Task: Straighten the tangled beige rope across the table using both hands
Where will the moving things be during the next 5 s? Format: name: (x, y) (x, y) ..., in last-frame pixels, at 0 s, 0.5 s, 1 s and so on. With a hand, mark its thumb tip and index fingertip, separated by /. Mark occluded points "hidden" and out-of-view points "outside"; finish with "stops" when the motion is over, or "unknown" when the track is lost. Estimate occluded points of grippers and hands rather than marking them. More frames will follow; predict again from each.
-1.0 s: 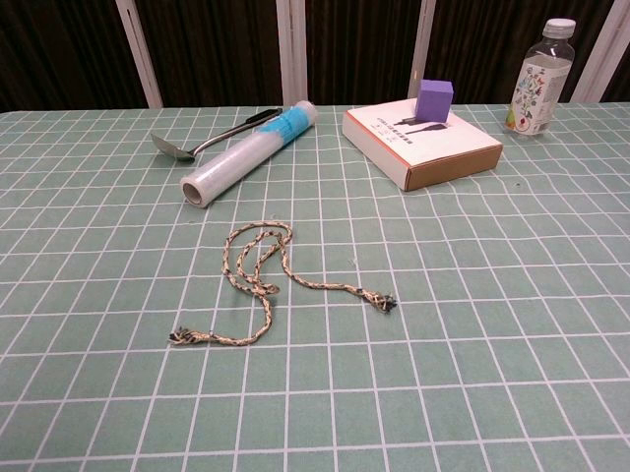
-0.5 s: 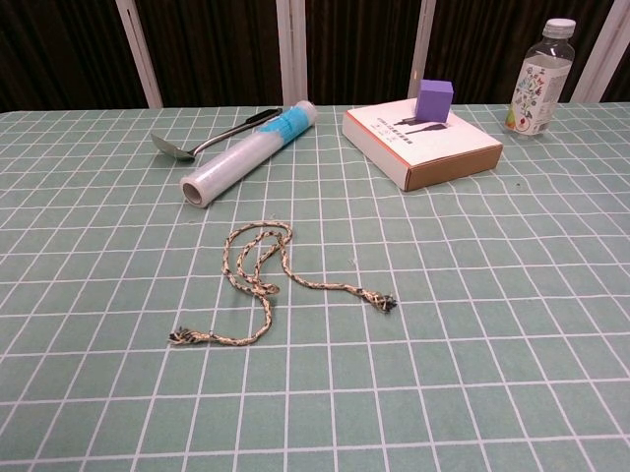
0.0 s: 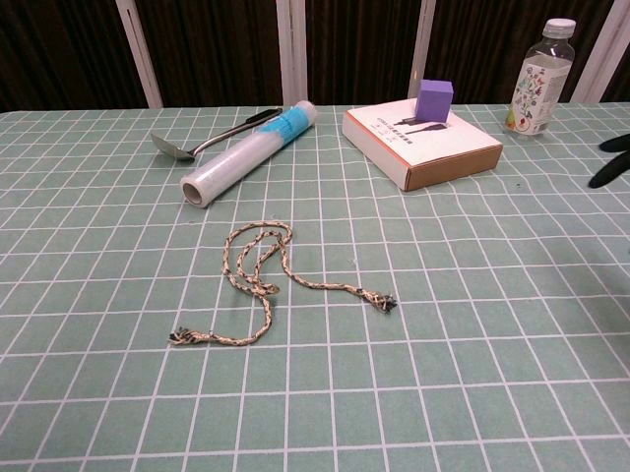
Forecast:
beige braided rope: (270, 282) (270, 282) (270, 282) (270, 282) (270, 282) (270, 282) (272, 282) (278, 279) (287, 276) (293, 275) (293, 274)
left robot hand: outside outside outside outside outside outside outside outside (28, 286)/(51, 248) (88, 296)/(107, 263) (151, 319)/(166, 290)
right robot hand: (628, 252)/(591, 186) (479, 282)/(460, 241) (395, 300)/(389, 273) (374, 305)/(371, 279) (369, 305)/(368, 284) (370, 306)/(375, 292) (378, 305)/(387, 298) (404, 280)/(412, 273) (426, 265)/(435, 259) (442, 255)/(450, 248) (441, 255)/(450, 249)

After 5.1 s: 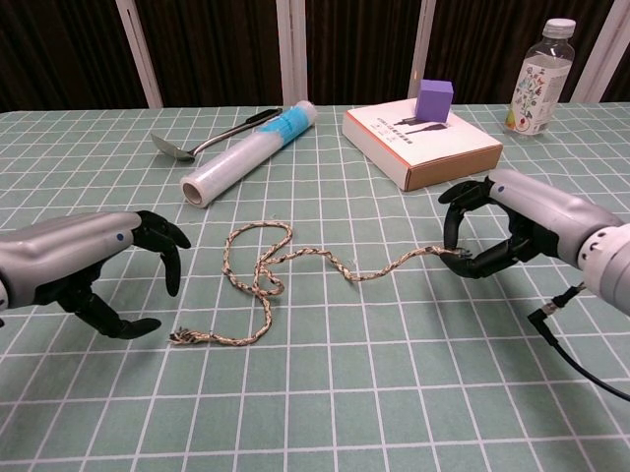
beige braided rope: (292, 274) (293, 274) (297, 273) (297, 273) (297, 270) (291, 255) (279, 237) (299, 238) (304, 213) (312, 237) (320, 260)
left robot hand: (159, 323)/(173, 294) (188, 338)/(200, 312) (210, 342)/(219, 324) (214, 339)/(215, 332) (204, 333)/(204, 327) (129, 252)/(131, 244) (3, 159)/(7, 149) outside outside outside (0, 262)/(0, 250)
right robot hand: (441, 256)/(450, 249) (441, 255)/(450, 248) (444, 252)/(453, 245) (445, 252)/(454, 245) (450, 249)/(460, 242) (477, 230)/(486, 224) (536, 201)/(545, 194) (614, 181)/(624, 175) outside outside outside

